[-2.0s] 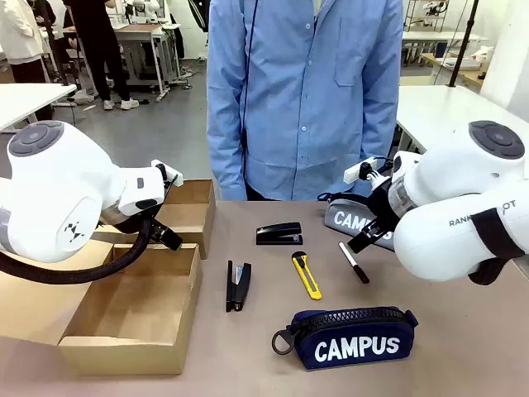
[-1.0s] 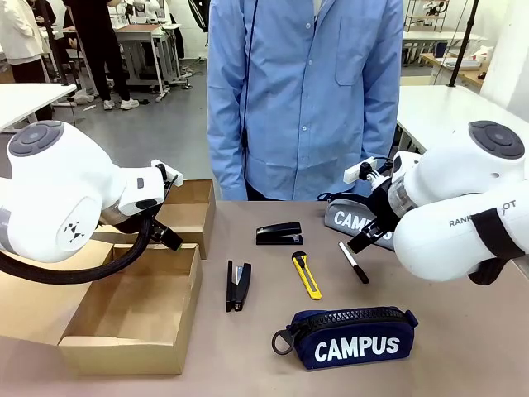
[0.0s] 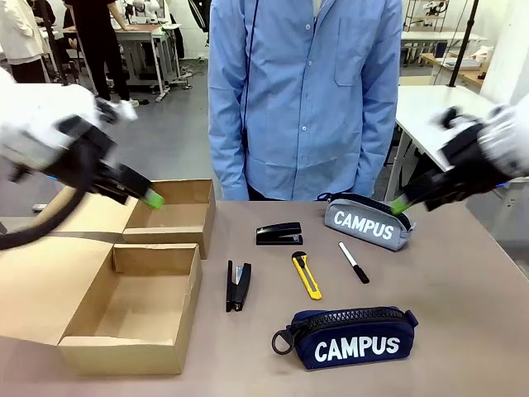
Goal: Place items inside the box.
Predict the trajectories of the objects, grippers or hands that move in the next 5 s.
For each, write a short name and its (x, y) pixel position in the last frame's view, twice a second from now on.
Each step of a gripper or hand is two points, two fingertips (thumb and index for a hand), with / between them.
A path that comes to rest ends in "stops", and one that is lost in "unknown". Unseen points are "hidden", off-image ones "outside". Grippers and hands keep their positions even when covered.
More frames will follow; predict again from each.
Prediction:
navy CAMPUS pencil case: (352, 337) (352, 337) (352, 337) (352, 337) (352, 337) (352, 337) (339, 288) (297, 206) (238, 165) (203, 180) (174, 209)
hand on the left: outside outside outside outside outside (235, 213)/(229, 225) (244, 197)/(239, 207) (247, 162)/(241, 173) (226, 132)/(212, 148) (202, 159)/(186, 169) (178, 200)/(160, 200)
hand on the right: outside outside outside outside (348, 198)/(345, 213) (355, 298)/(366, 324) (351, 263)/(354, 283) (325, 189)/(334, 199) (306, 144)/(304, 157) outside outside
robot's left gripper: (156, 202)/(127, 197) outside outside outside stops
robot's right gripper: (431, 207)/(401, 204) outside outside outside outside outside outside outside outside (526, 200)/(513, 200) (527, 202)/(514, 206)

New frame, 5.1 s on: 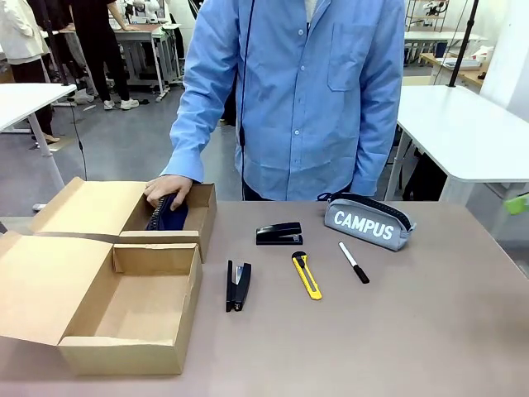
gray CAMPUS pencil case: (369, 222) (369, 222) (369, 222) (369, 222) (369, 222) (368, 221) (388, 219) (469, 235) (519, 243) (487, 251) (425, 267)
black stapler: (237, 286) (237, 286) (237, 286) (237, 286) (237, 286) (237, 286) (237, 286) (237, 286) (237, 286) (234, 264) (228, 226)
hand on the left: (174, 208)/(155, 207) (188, 203)/(156, 211) (220, 191)/(201, 199) outside outside outside outside (247, 209)/(241, 221) (259, 204)/(253, 218) (257, 195)/(251, 214) (242, 187)/(234, 210)
robot's right gripper: (509, 201)/(495, 208) (432, 193)/(415, 208) (397, 197)/(381, 212) (392, 208)/(375, 223) (379, 220)/(376, 222) (380, 220)/(376, 223) (388, 219)/(386, 220) (514, 242)/(513, 243) outside outside (439, 275)/(440, 278)

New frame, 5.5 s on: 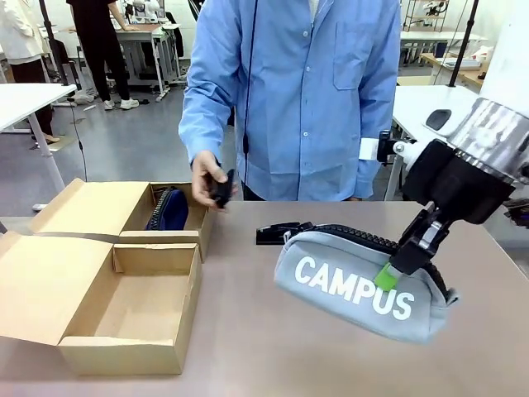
gray CAMPUS pencil case: (364, 283) (288, 275) (212, 266) (165, 252) (153, 256) (139, 270) (119, 284) (117, 290) (124, 290) stops
black stapler: (222, 189) (211, 200) (200, 211) hidden hidden hidden hidden hidden hidden hidden hidden
hand on the left: (226, 179)/(217, 206) (226, 176)/(217, 196) (226, 173)/(217, 185) outside outside outside outside outside outside outside outside
hand on the right: (344, 208)/(348, 221) outside outside outside outside outside outside outside outside (344, 255)/(350, 265) outside
robot's right gripper: (380, 282)/(379, 284) (377, 282)/(376, 283) (256, 291)/(252, 291) (160, 251)/(156, 249) (159, 261)/(155, 260) (154, 268)/(150, 266) (120, 285)/(116, 283) (125, 293)/(122, 292) (128, 302)/(125, 301) (147, 307)/(102, 295) (138, 302)/(93, 290)

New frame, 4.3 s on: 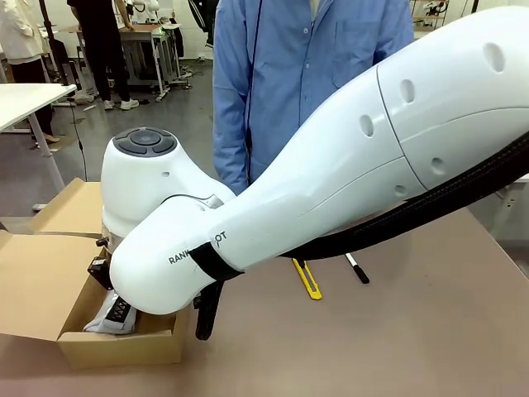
white marker with black cap: (354, 263) (355, 263) hidden hidden hidden hidden hidden (188, 218) stops
hand on the right: outside (344, 255)/(350, 265) outside outside outside outside outside outside (328, 208)/(332, 220) outside (334, 208)/(338, 221)
robot's right gripper: (137, 305)/(114, 299) (138, 306)/(101, 296) (139, 298)/(88, 283) (164, 298)/(105, 285) (233, 250)/(189, 208) (236, 250)/(193, 208) (236, 250)/(193, 208) (274, 259)/(241, 214) (353, 192)/(348, 129) (480, 246)/(504, 190) (495, 257)/(514, 211)

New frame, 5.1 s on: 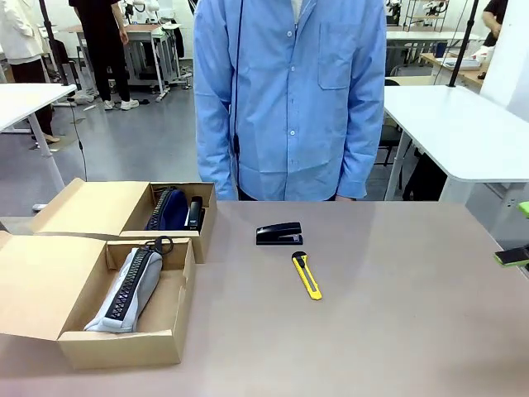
yellow utility knife: (307, 275) (307, 275) (308, 264) (309, 252) (310, 240) (241, 172) (176, 182) (146, 219) stops
hand on the left: outside outside outside outside (250, 195)/(245, 201) (230, 160)/(224, 172) (178, 171)/(166, 173) (179, 191)/(166, 200) (255, 170)/(250, 175) outside outside
hand on the right: (334, 208)/(338, 221) (345, 202)/(348, 215) (332, 213)/(337, 227) (319, 224)/(326, 238) (307, 235)/(316, 250) (284, 171)/(286, 183) (312, 183)/(313, 196) (342, 209)/(346, 221) (328, 204)/(332, 217) outside outside
robot's right gripper: (498, 258)/(521, 210) (501, 259)/(527, 210) (467, 262)/(471, 234) (448, 237)/(450, 221) outside outside outside (379, 249)/(375, 252) (325, 254)/(314, 254) (305, 209)/(292, 227) (294, 202)/(283, 223)

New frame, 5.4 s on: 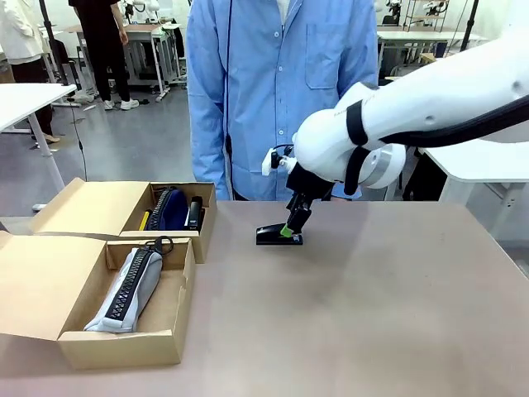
black stapler: (279, 234) (279, 234) (279, 234) (279, 235) (282, 238) (311, 244) (373, 252) (365, 251) (338, 244) stops
cardboard box with hinged lid: (146, 218) (146, 218) (146, 218) (146, 218) (147, 214) (152, 210) (165, 216) (168, 218) stops
hand on the left: outside outside (241, 214)/(234, 225) (183, 190)/(170, 198) (139, 161)/(130, 171) (146, 146)/(143, 160) (200, 164)/(183, 173) (212, 175)/(194, 178) (214, 182)/(199, 183) (209, 186)/(191, 182) (205, 188)/(184, 179)
hand on the right: (330, 209)/(334, 221) (332, 208)/(336, 221) (318, 196)/(322, 204) (231, 190)/(228, 204) (183, 192)/(176, 212) (189, 202)/(186, 224) (187, 203)/(194, 221) (190, 208)/(197, 224) (195, 215)/(200, 230) (198, 219)/(201, 233) (199, 220)/(201, 233)
robot's right gripper: (289, 212)/(283, 234) (284, 218)/(281, 239) (280, 227)/(278, 241) (280, 235)/(279, 241) (281, 237)/(281, 243) (316, 241)/(318, 247) (387, 252)/(387, 260) (372, 250)/(372, 259) (331, 240)/(332, 249) (337, 241)/(338, 250) (338, 242)/(338, 250)

